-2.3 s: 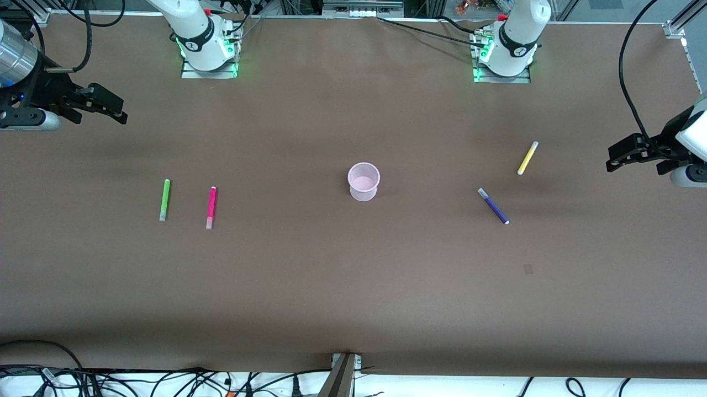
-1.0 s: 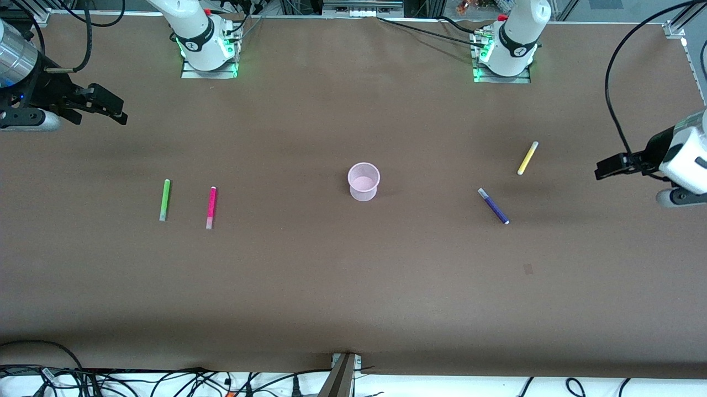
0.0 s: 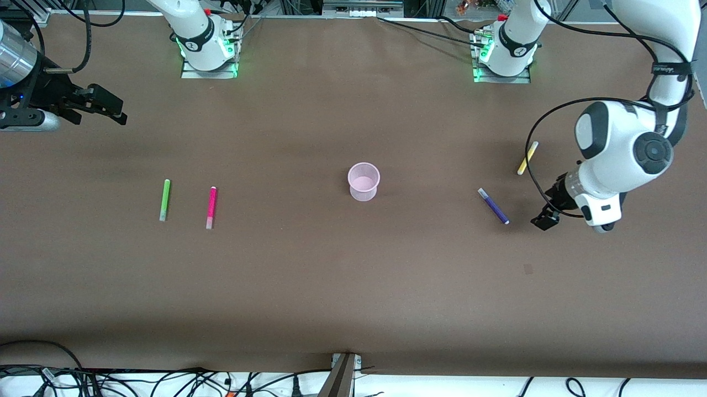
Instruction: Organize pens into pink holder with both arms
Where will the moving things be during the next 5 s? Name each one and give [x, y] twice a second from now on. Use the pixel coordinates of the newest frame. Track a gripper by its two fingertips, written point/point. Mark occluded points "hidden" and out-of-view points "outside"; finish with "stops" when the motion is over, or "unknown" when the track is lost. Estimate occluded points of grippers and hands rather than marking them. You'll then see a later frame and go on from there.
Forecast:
purple pen: [494, 206] [494, 206] [494, 206] [494, 206] [495, 206] [496, 205] [466, 199] [420, 191] [392, 184] [379, 179] [372, 177]
robot's left gripper: [532, 222]/[545, 196] [514, 228]/[524, 203] [499, 227]/[509, 203] [489, 220]/[497, 205] [492, 217]/[494, 213] [503, 218]/[506, 213] [468, 203]/[471, 197] [419, 196]/[422, 191] [393, 187]/[396, 182] [383, 185]/[387, 180] [377, 181]/[381, 177]
robot's right gripper: [82, 121]/[123, 121] [76, 127]/[117, 129] [76, 130]/[117, 132] [76, 131]/[117, 132] [76, 131]/[117, 132] [76, 131]/[117, 132] [76, 131]/[117, 132] [75, 131]/[116, 133] [76, 132]/[117, 134] [83, 143]/[123, 146] [85, 145]/[124, 148]

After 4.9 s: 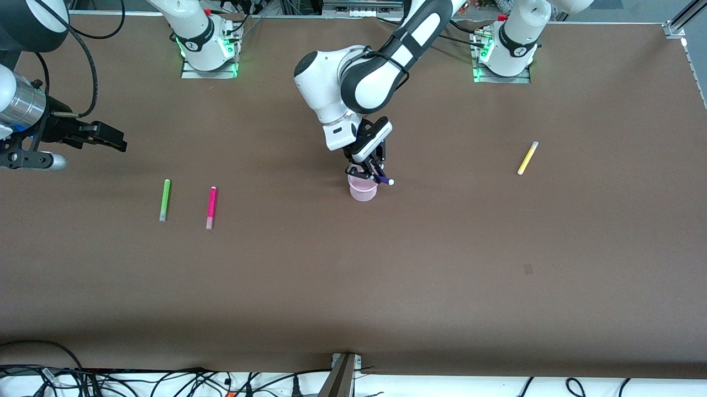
pink pen: [211, 207] [211, 207] [211, 207] [211, 207] [211, 207] [211, 207] [211, 207] [211, 207] [211, 207] [238, 197] [298, 178]
robot's left gripper: [377, 182]/[381, 177] [376, 183]/[383, 176] [372, 193]/[390, 172] [424, 200]/[448, 176] [523, 184]/[559, 161] [594, 172]/[638, 162] [591, 167]/[634, 163] [592, 152]/[637, 151] [596, 155]/[641, 153] [603, 161]/[648, 158] [616, 173]/[661, 172]
robot's right gripper: [84, 145]/[123, 148] [104, 156]/[141, 159] [131, 166]/[166, 167] [166, 182]/[196, 183] [180, 193]/[208, 194] [194, 195]/[217, 196] [201, 193]/[216, 194] [207, 194]/[214, 194] [213, 192]/[218, 193] [243, 181]/[247, 183] [306, 164]/[309, 168]

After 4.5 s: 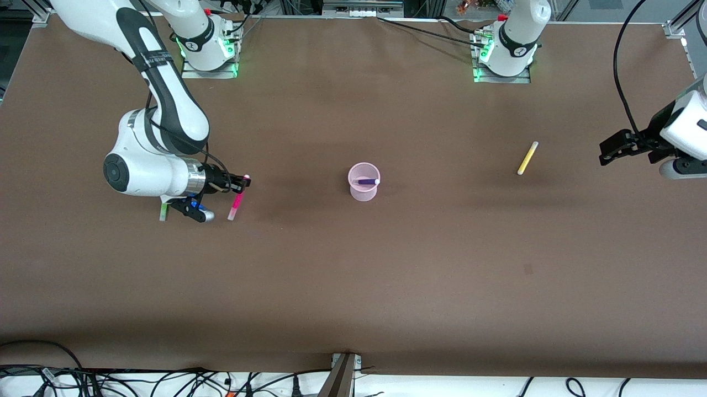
pink pen: [239, 197] [299, 178] [359, 158] [373, 154] [373, 158] [371, 165] [368, 176] [366, 184] stops
robot's left gripper: [603, 161]/[648, 158] [617, 173]/[661, 172] [610, 181]/[656, 181] [604, 181]/[650, 183] stops
robot's right gripper: [243, 181]/[247, 183] [307, 164]/[310, 167] [370, 150]/[371, 155] [384, 145]/[385, 151] [383, 146]/[384, 151] [386, 154]/[387, 159] [376, 169]/[378, 179] [375, 164]/[381, 190] [343, 178]/[355, 201] [256, 175]/[277, 191] [149, 152]/[180, 155]

